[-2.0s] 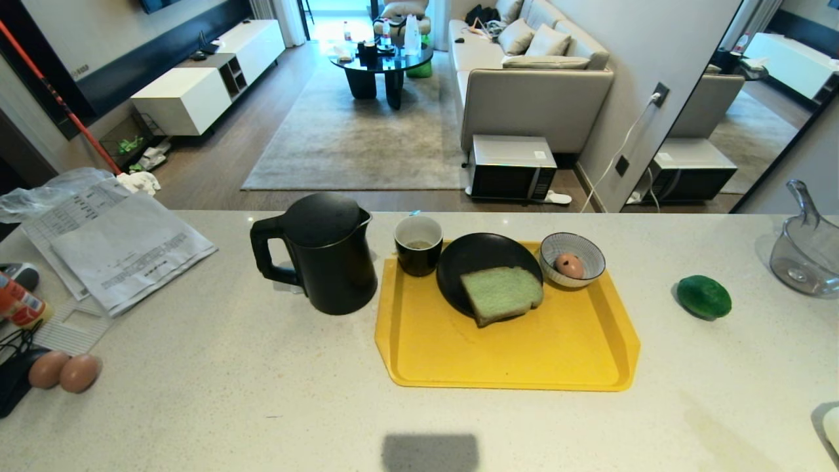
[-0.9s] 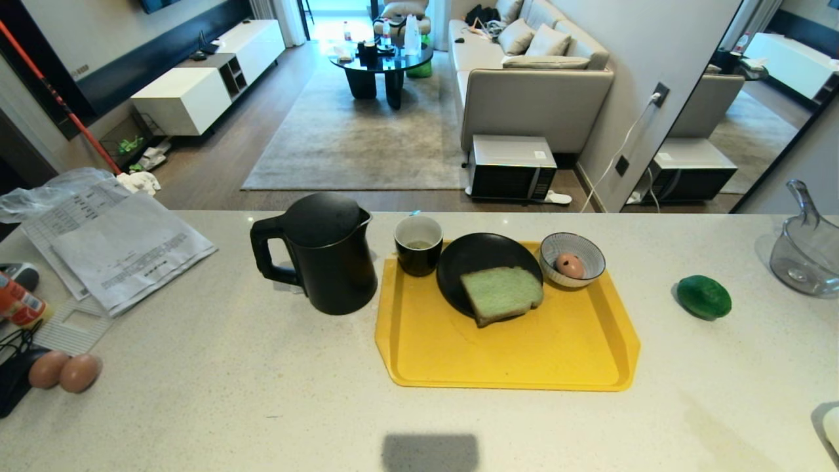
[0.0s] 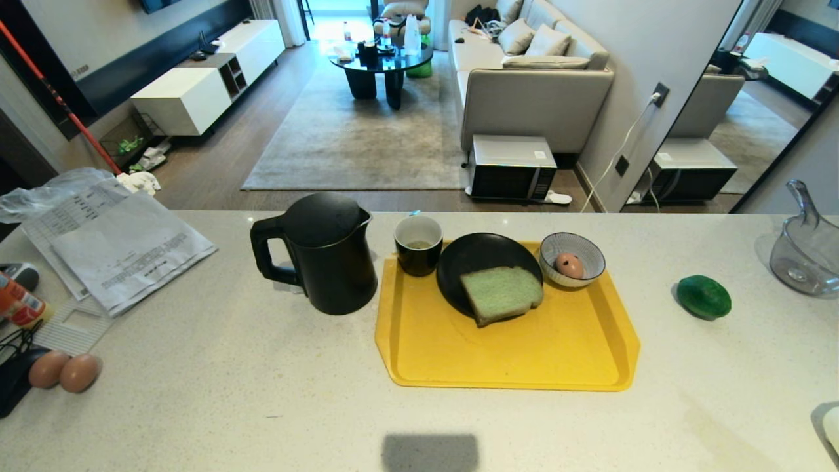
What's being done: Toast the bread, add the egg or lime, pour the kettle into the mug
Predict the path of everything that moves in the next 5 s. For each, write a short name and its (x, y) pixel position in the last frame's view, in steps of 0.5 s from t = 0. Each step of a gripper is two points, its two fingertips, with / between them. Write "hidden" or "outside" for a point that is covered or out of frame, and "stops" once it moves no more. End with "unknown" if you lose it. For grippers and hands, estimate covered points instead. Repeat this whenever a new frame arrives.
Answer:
robot's right gripper: outside outside (804, 341)/(805, 342) (713, 341)/(713, 341) (633, 329)/(642, 337) (565, 324)/(593, 353) (521, 315)/(560, 352) (509, 298)/(548, 343) (501, 284)/(539, 329) (504, 284)/(544, 323) (509, 273)/(547, 313)

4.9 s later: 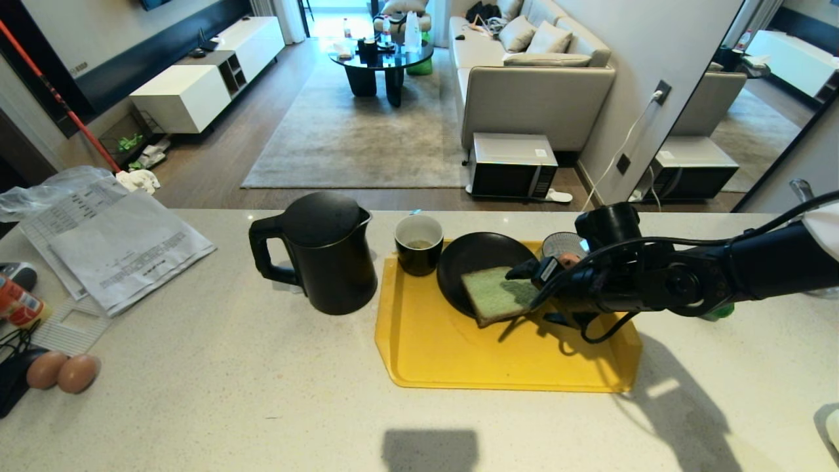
green bread slice: (502, 295) (502, 295) (502, 295) (502, 295) (502, 295) (502, 295) (508, 300) (516, 306) (541, 304) (592, 291) (675, 237)
robot's right gripper: (509, 274)/(548, 314) (507, 271)/(545, 310) (514, 268)/(552, 306) (514, 268)/(552, 306) (512, 269)/(551, 306) (521, 277)/(545, 300) (546, 289)/(547, 290) (557, 298)/(558, 299) (577, 295)/(578, 297) (636, 265)/(638, 266) (738, 205)/(739, 206)

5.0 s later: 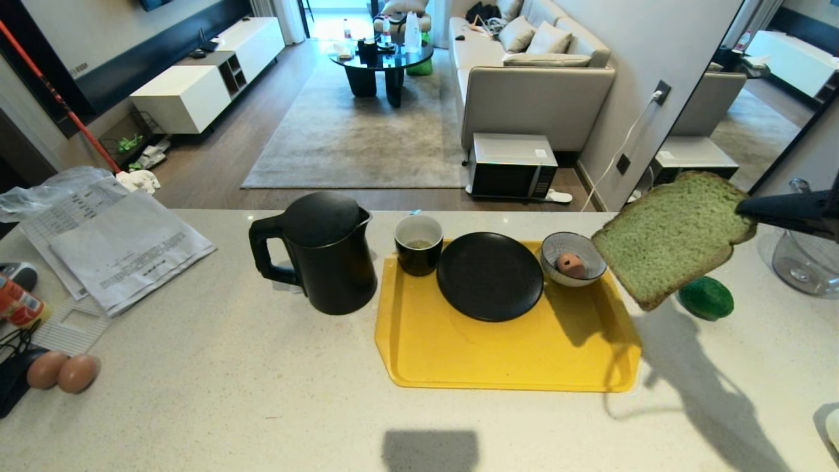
green bread slice: (675, 237) (754, 214) (794, 216) (823, 253) (835, 250) (834, 264) stops
robot's right gripper: (738, 205)/(739, 206) (836, 180)/(838, 181) outside outside outside outside outside outside stops

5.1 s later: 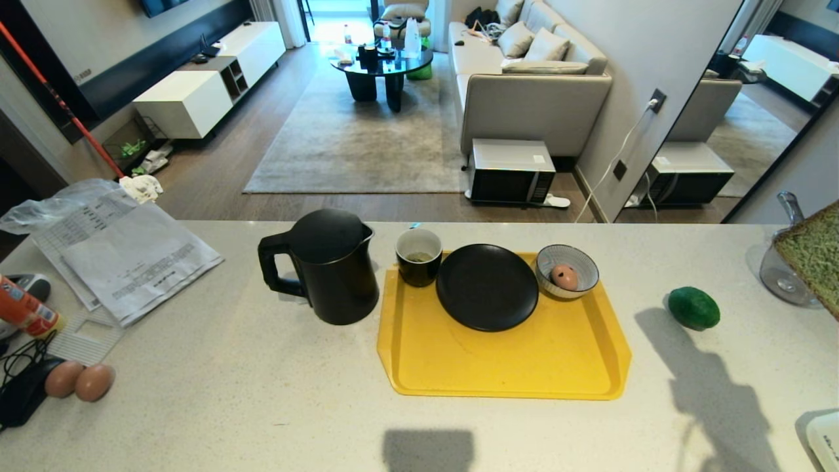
green bread slice: (836, 261) (837, 260) (837, 258) (838, 256) (838, 250) (837, 255) (836, 258) (836, 260) (824, 260) (782, 235) (726, 226)
black toaster lever: hidden hidden hidden hidden hidden hidden hidden (735, 354) (712, 341) stops
robot's right gripper: outside outside outside outside outside outside outside outside outside outside (781, 184)/(782, 183)

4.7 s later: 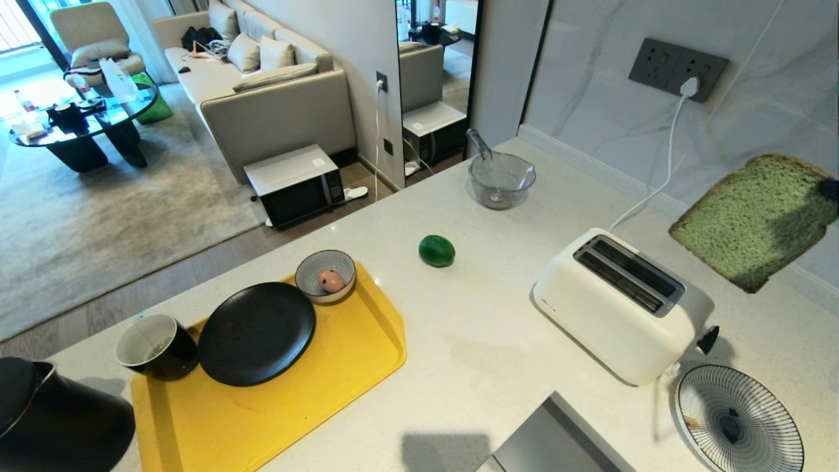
green bread slice: (755, 222) (700, 230) (675, 243) (663, 236) (658, 249) (659, 253) (657, 258) (650, 267) stops
robot's right gripper: (824, 183)/(825, 182) (750, 199)/(751, 198) (719, 214)/(720, 214) (706, 212)/(707, 212) (699, 227)/(700, 227) (701, 232)/(702, 232) (697, 238)/(698, 237) (689, 253)/(690, 252) (671, 255)/(697, 244) (672, 256)/(717, 239) (725, 235)/(786, 224)

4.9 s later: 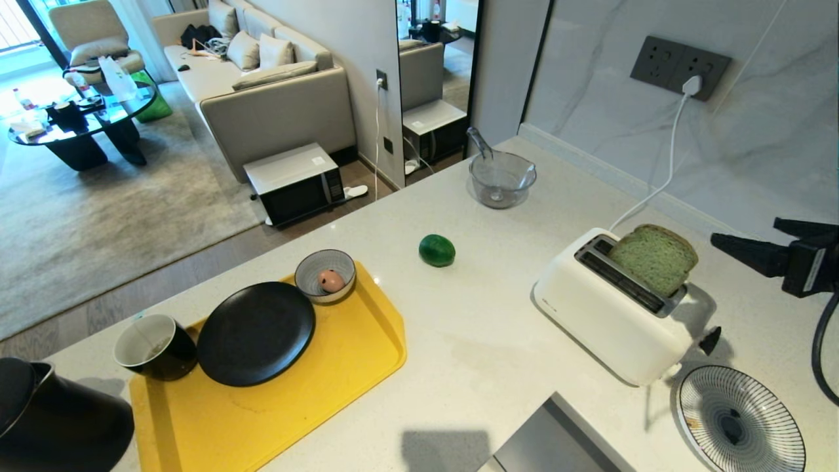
robot's right gripper: (713, 234)/(775, 221) (799, 265)/(821, 261) (815, 300)/(817, 300) (748, 333)/(749, 333) (755, 318)/(756, 318) (747, 347)/(748, 347) (739, 350)/(740, 350) (726, 341)/(726, 341) (717, 335)/(718, 335) (713, 336)/(713, 336) (701, 345)/(702, 345)

